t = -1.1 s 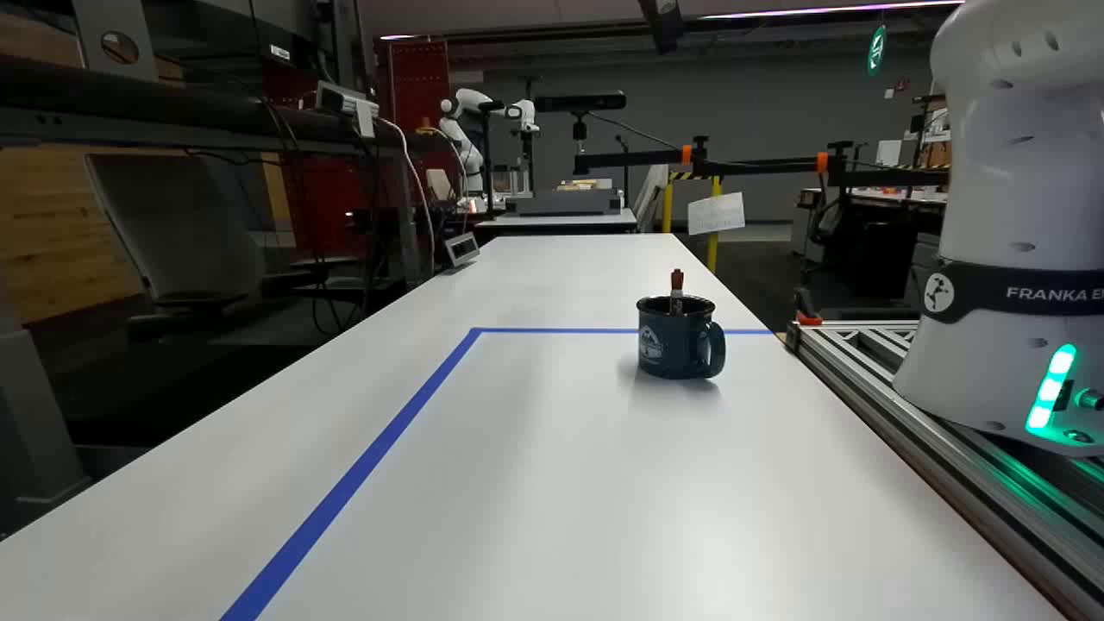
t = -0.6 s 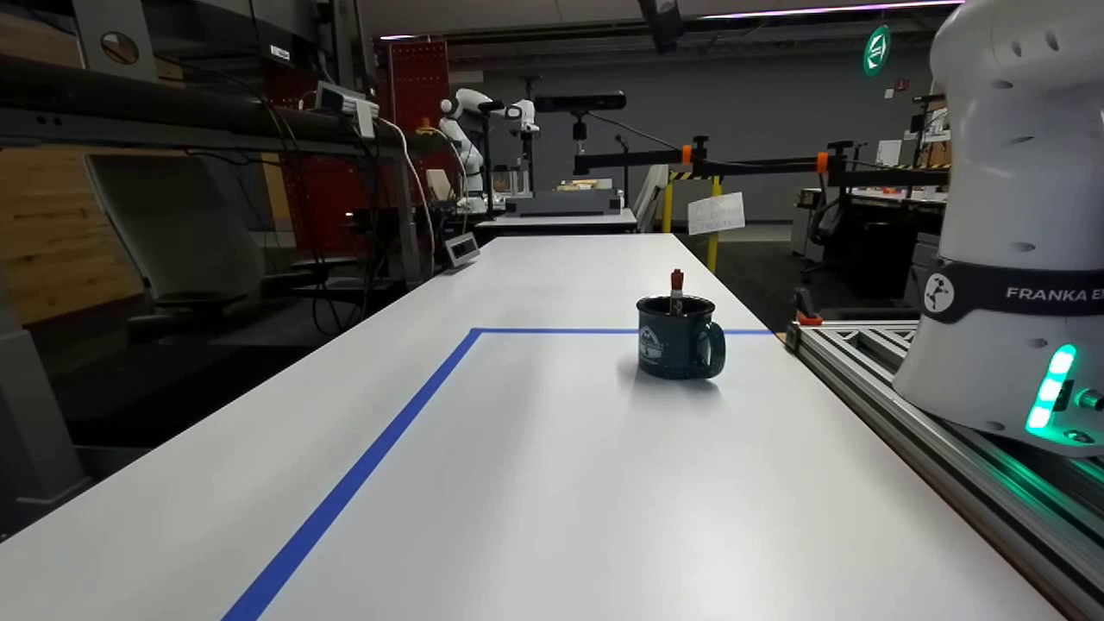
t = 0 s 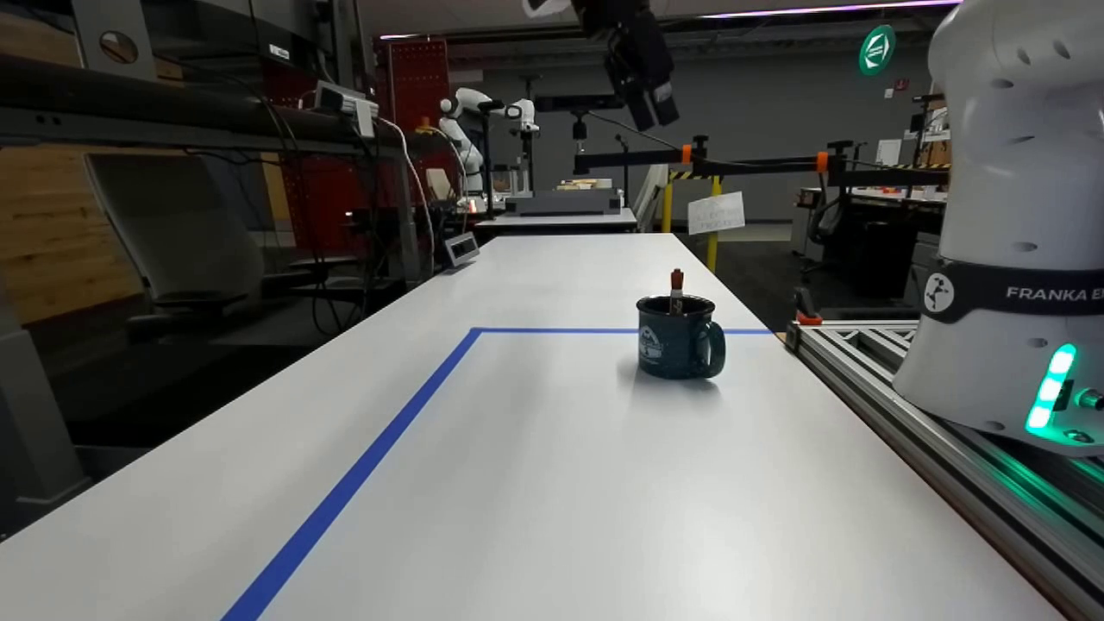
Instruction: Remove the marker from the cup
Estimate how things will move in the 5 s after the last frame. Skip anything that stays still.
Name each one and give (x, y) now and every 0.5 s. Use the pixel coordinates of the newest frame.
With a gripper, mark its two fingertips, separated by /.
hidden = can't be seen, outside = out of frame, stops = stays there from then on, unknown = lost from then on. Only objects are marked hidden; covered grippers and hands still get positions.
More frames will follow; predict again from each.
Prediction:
gripper: (648, 128)/(670, 123) (645, 179)/(667, 183) (658, 208)/(681, 213) (663, 246)/(686, 257) (675, 262)/(699, 274) (675, 262)/(700, 275) (675, 263)/(699, 278) (679, 273)/(692, 283) (664, 275)/(680, 289) stops

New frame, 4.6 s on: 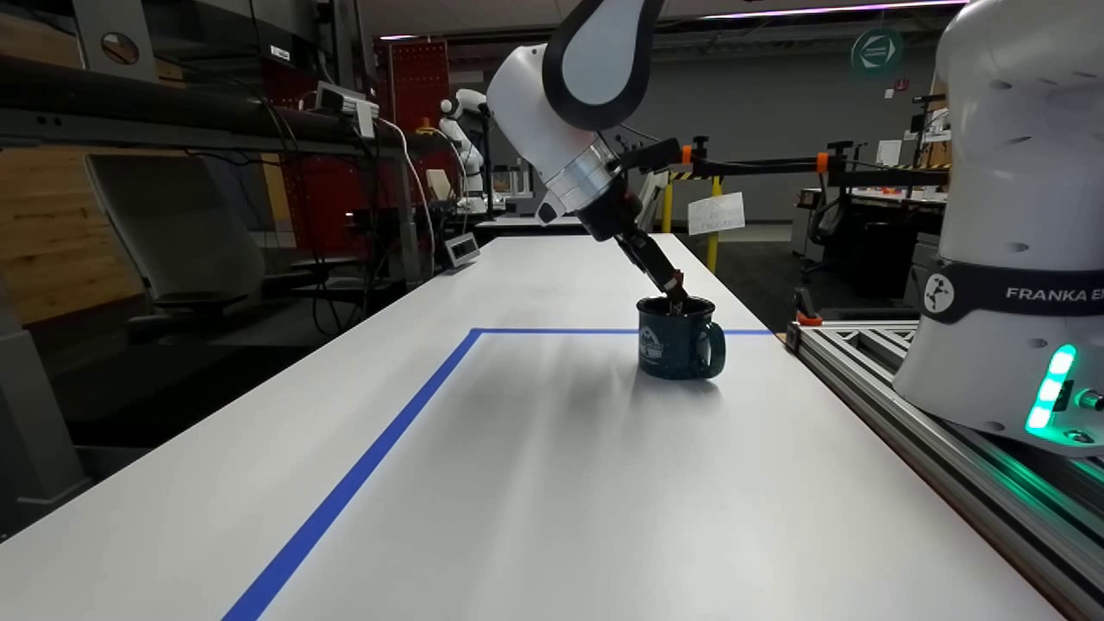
red-brown marker: (674, 317) (674, 317) (677, 317) (679, 316) (676, 310) (631, 270) (586, 230) (582, 256) (590, 304) (592, 329) (608, 343)
gripper: (666, 286)/(680, 297) (668, 280)/(682, 291) (678, 282)/(687, 288) (682, 283)/(690, 288) (686, 280)/(691, 283) (650, 196)/(654, 196) (604, 176)/(608, 180) (583, 242)/(582, 247) (609, 293)/(607, 298) (616, 318)/(615, 322) (617, 287)/(619, 295)

